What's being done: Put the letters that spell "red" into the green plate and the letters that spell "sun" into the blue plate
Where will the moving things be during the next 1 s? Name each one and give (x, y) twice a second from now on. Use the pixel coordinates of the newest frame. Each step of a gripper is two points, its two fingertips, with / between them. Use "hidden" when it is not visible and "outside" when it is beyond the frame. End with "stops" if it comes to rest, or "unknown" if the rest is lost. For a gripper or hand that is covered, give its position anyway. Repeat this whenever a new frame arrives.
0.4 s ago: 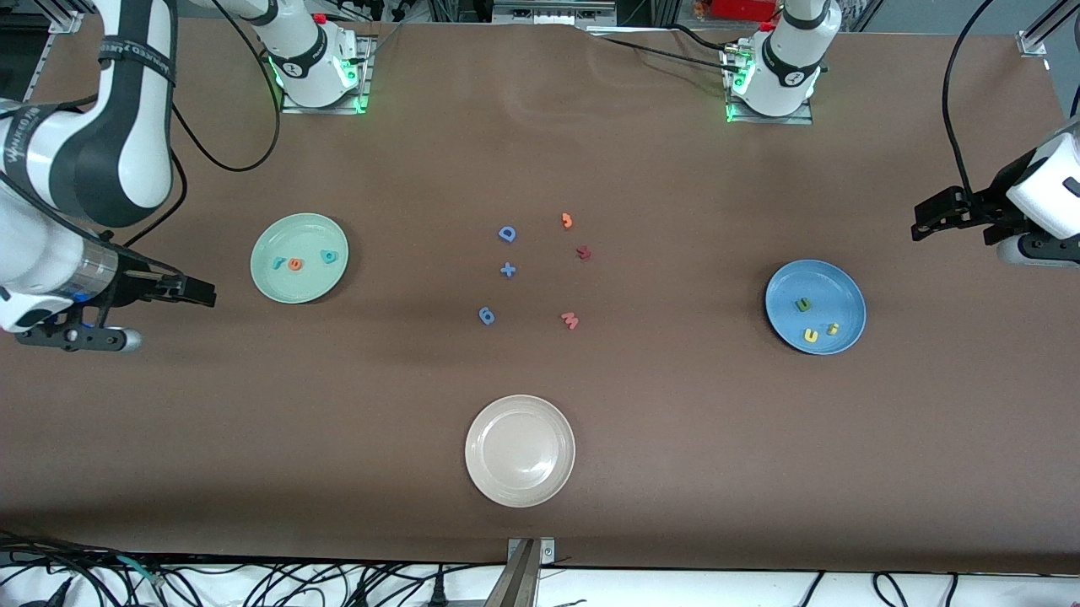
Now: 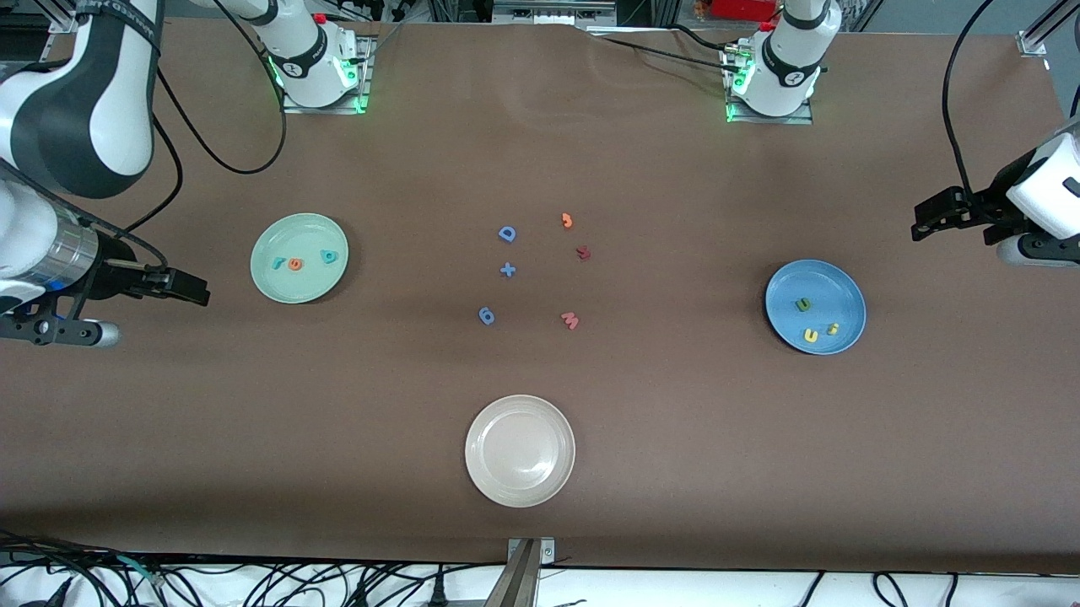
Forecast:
robot's right gripper: (146, 292)/(205, 298) (152, 293)/(208, 298) (105, 284)/(169, 286)

